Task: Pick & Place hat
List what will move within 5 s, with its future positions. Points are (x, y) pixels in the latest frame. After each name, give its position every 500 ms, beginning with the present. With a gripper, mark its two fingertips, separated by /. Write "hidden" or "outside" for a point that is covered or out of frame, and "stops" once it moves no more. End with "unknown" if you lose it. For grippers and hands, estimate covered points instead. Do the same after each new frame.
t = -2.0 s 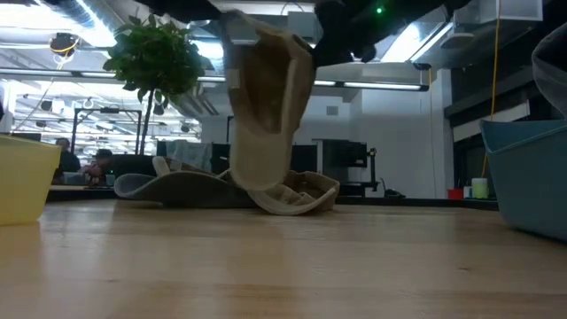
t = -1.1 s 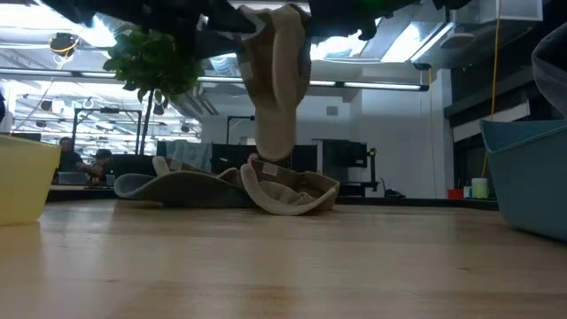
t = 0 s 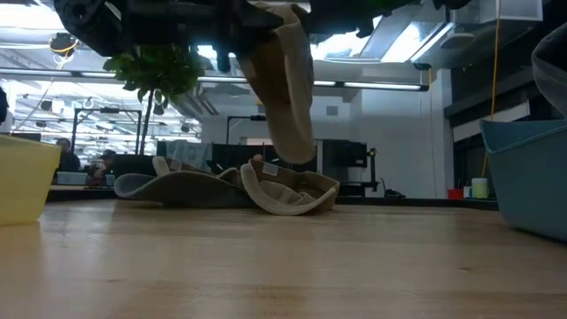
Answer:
beige baseball cap: (278, 76) (263, 90) (182, 58) (180, 58) (174, 57) (183, 61) (228, 77) (278, 95) (308, 108) (286, 108) (275, 111)
robot's left gripper: (281, 25)/(283, 19) (257, 17)/(257, 16) outside outside outside outside outside (216, 3)/outside (239, 14)/(238, 3) (277, 18)/(282, 14) (278, 55)/(286, 56)
robot's right gripper: (297, 31)/(297, 31) (289, 53)/(291, 53) (293, 37)/(286, 45) (281, 2)/(276, 15) (260, 21)/(255, 30) (248, 48)/(244, 51) (274, 22)/(273, 23) (309, 45)/(309, 45) (308, 58)/(308, 59) (290, 66)/(291, 66) (285, 61)/(285, 61)

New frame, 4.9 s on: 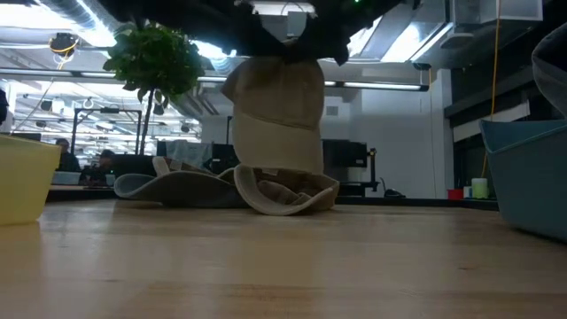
beige baseball cap: (276, 112) (273, 110) (252, 95) (227, 72) (234, 67) (244, 65) (254, 67) (254, 69) (255, 72) (254, 74) (251, 75)
robot's left gripper: (280, 54)/(288, 54) (278, 59)/(279, 58) (265, 16)/(265, 16) outside outside outside outside (262, 17)/(262, 17) (272, 20)/(272, 20) stops
robot's right gripper: (286, 63)/(286, 63) (286, 62)/(286, 63) (290, 46)/(288, 48) (302, 45)/(290, 56) (298, 18)/(285, 33) (298, 27)/(297, 27) (303, 18)/(300, 21) (335, 34)/(327, 48) (338, 73)/(332, 82) (312, 49)/(315, 59) (302, 25)/(303, 36)

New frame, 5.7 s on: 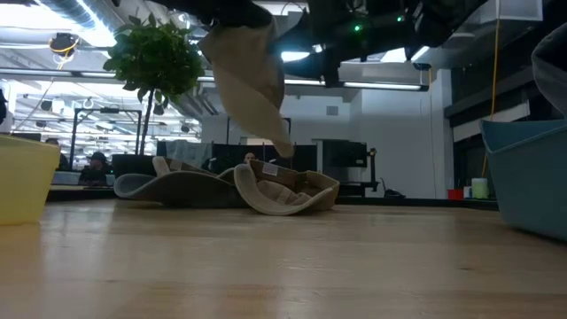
beige baseball cap: (247, 78) (246, 82) (254, 88) (267, 75) (264, 71) (261, 71) (260, 70) (262, 71) (260, 77) (214, 51) (144, 28)
robot's left gripper: (269, 17)/(269, 17) (267, 20)/(267, 20) (256, 29)/(256, 32) outside/(248, 12) outside/(265, 3) outside/(268, 0) outside/(272, 11) (276, 8)/(276, 8) (272, 1)/(272, 1) outside outside
robot's right gripper: (267, 51)/(277, 70) (264, 57)/(268, 66) (272, 77)/(272, 77) (282, 54)/(282, 54) (279, 46)/(279, 47) (279, 46)/(279, 47) (279, 46)/(279, 46) (279, 48)/(279, 48) (281, 45)/(278, 51) (283, 37)/(275, 57) (283, 30)/(273, 53)

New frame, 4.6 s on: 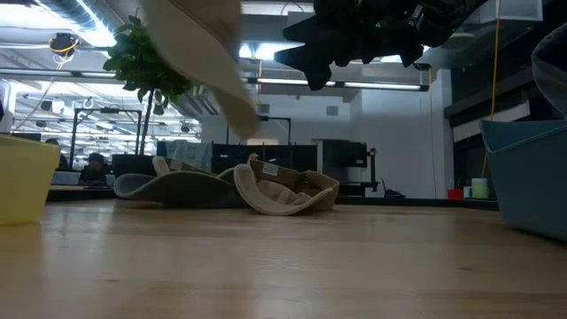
beige baseball cap: (202, 44) (130, 24) (73, 34) (31, 27) (18, 36) (23, 58) (25, 69) (25, 73) (26, 73) stops

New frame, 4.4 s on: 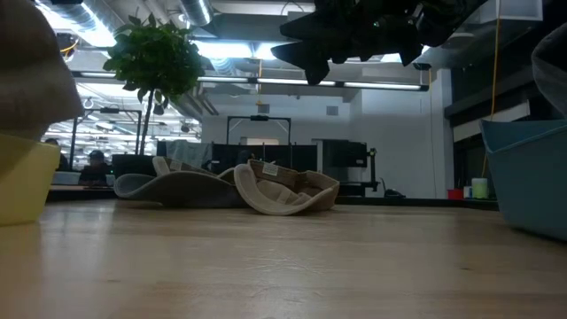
beige baseball cap: (32, 73) (30, 72) (29, 77) (27, 92) (25, 106) (25, 106) (25, 106) (20, 109) (7, 130) (5, 136) (6, 136)
robot's left gripper: outside outside outside outside outside outside (113, 84)/(113, 84) (60, 122)/(60, 122) (26, 100)/(25, 100) (81, 81)/(81, 81) (5, 125)/(5, 125)
robot's right gripper: (281, 31)/(272, 52) (281, 31)/(272, 52) (281, 30)/(271, 50) (281, 32)/(271, 51) (278, 39)/(271, 57) (282, 53)/(275, 71) (283, 56)/(277, 74) (283, 56)/(277, 74) (284, 57)/(277, 73) (287, 64)/(279, 80) (289, 68)/(281, 84)

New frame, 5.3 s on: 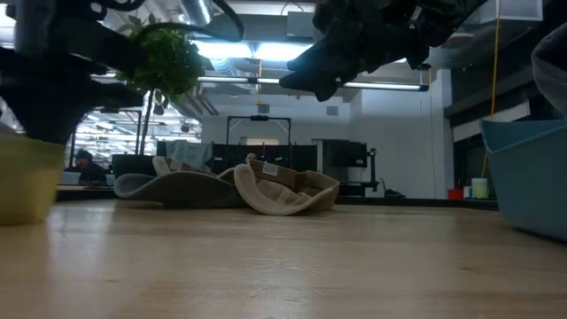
beige baseball cap: (7, 136) (34, 147) (43, 149) stops
beige baseball cap: (286, 189) (286, 189) (286, 189) (286, 189) (286, 189) (286, 189) (288, 189) (317, 190) (345, 190) stops
beige baseball cap: (188, 180) (188, 180) (188, 180) (188, 180) (187, 180) (184, 181) (183, 179) (207, 139) (230, 99) (237, 91) (246, 104)
gray baseball cap: (187, 190) (187, 190) (187, 190) (187, 190) (187, 189) (186, 189) (188, 188) (213, 184) (238, 180) (239, 192) (239, 192)
yellow plastic bin: (29, 179) (59, 179) stops
robot's left gripper: (55, 167)/(55, 167) (154, 152)/(154, 152) (180, 102)/(180, 102) (177, 115)/(174, 116) (174, 140)/(155, 149) (153, 168)/(135, 175) (165, 163)/(164, 163) (186, 118)/(186, 119) (206, 60)/(206, 60) (210, 50)/(210, 50) (203, 50)/(202, 49)
robot's right gripper: (289, 68)/(281, 84) (289, 70)/(281, 84) (295, 108)/(293, 115) (295, 110)/(295, 117) (297, 113)/(296, 119) (299, 116)/(298, 121) (299, 116)/(298, 122) (297, 113)/(297, 120) (290, 103)/(291, 111) (283, 90)/(284, 99) (273, 56)/(272, 66)

